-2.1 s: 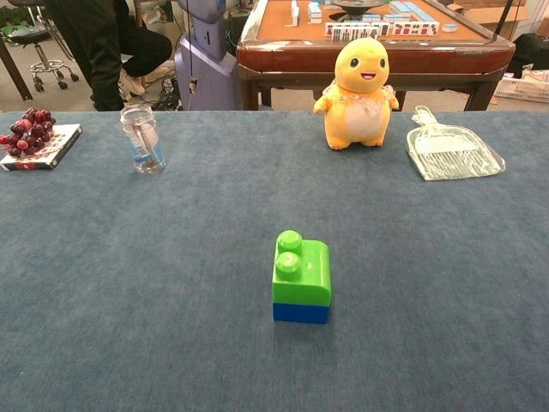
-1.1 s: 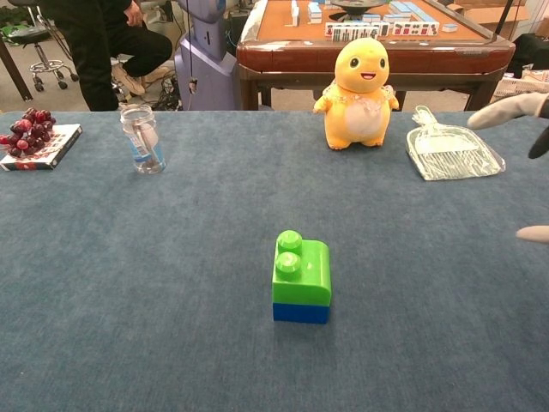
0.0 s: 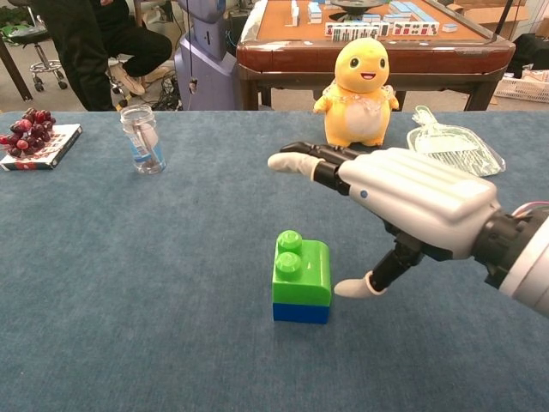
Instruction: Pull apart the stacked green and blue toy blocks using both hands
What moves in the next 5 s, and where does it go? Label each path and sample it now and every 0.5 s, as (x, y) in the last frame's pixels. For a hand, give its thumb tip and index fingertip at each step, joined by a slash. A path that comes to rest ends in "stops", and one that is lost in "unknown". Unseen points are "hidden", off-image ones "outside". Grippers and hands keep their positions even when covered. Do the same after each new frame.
green toy block: (302, 272) (303, 271) (304, 269) (310, 258) (310, 258) (311, 260) (312, 251) (329, 190) (358, 100) (324, 84) (281, 96)
blue toy block: (301, 293) (302, 291) (303, 289) (309, 279) (309, 279) (309, 280) (309, 272) (322, 217) (344, 135) (312, 122) (272, 134)
left robot hand: outside outside outside outside outside outside outside outside (73, 182)/(108, 92) (141, 180)/(170, 92) (195, 189)/(211, 113)
right robot hand: (336, 290)/(269, 163) (315, 295)/(252, 176) (309, 297)/(252, 188) (329, 276)/(279, 174) (332, 285)/(286, 208) (327, 288)/(294, 224) (325, 280)/(300, 219) (340, 224)/(321, 154) (367, 142)/(353, 56) (332, 128)/(325, 37) (289, 140)/(288, 50)

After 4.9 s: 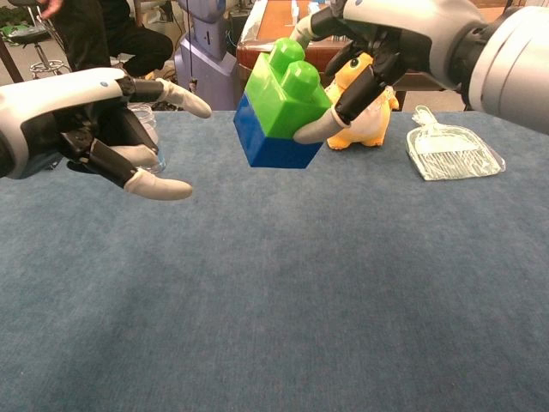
green toy block: (287, 93) (257, 110) (238, 116) (229, 117) (231, 117) (252, 111) (317, 159) (332, 211) (309, 205) stops
blue toy block: (278, 131) (249, 147) (229, 153) (223, 154) (216, 160) (213, 175) (233, 190) (231, 215) (190, 251) stops
left robot hand: (190, 191)/(208, 113) (217, 183)/(222, 112) (220, 186)/(214, 110) (224, 182)/(208, 111) (219, 182)/(205, 118) (215, 200)/(208, 138) (233, 219)/(232, 152) (236, 217)/(244, 141) (133, 199)/(148, 115) (21, 187)/(40, 100) outside
right robot hand: (295, 137)/(293, 46) (263, 153)/(264, 66) (242, 160)/(246, 75) (232, 159)/(240, 78) (234, 160)/(243, 75) (255, 154)/(264, 71) (323, 182)/(316, 103) (371, 206)/(350, 118) (446, 192)/(419, 86) (523, 187)/(493, 78) outside

